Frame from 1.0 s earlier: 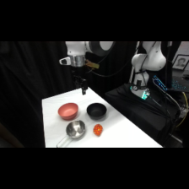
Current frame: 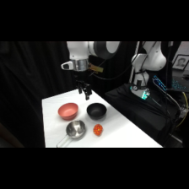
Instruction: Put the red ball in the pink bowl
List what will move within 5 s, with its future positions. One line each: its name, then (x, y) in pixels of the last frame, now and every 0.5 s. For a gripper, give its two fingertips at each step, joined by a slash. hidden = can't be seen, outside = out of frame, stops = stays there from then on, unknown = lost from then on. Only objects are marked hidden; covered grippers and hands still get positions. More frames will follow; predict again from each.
red knobbly ball: (98, 130) (98, 130) (98, 130) (98, 130) (98, 130) (98, 130) (98, 130) (97, 128) (97, 126) (94, 119) (88, 111)
black robot gripper: (87, 99)/(80, 93) (92, 108)/(84, 101) (96, 117)/(88, 109) (100, 125)/(91, 117) (100, 132)/(94, 124) (100, 135)/(94, 127) (99, 134)/(96, 129) (98, 131)/(95, 127) (98, 128)/(95, 124) (94, 120)/(92, 117) (88, 112)/(87, 109)

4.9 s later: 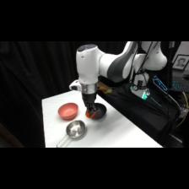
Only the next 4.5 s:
red knobbly ball: (91, 113) (81, 105) (73, 98) (66, 98) (65, 101) (67, 106) (68, 108) (69, 111) stops
black robot gripper: (91, 115)/(89, 111) (81, 106)/(80, 103) (73, 100)/(73, 97) (66, 99)/(67, 96) (64, 102)/(65, 99) (66, 106)/(67, 103) (66, 109)/(67, 104) (67, 111)/(68, 105) (64, 107)/(65, 101) (61, 97)/(63, 92)

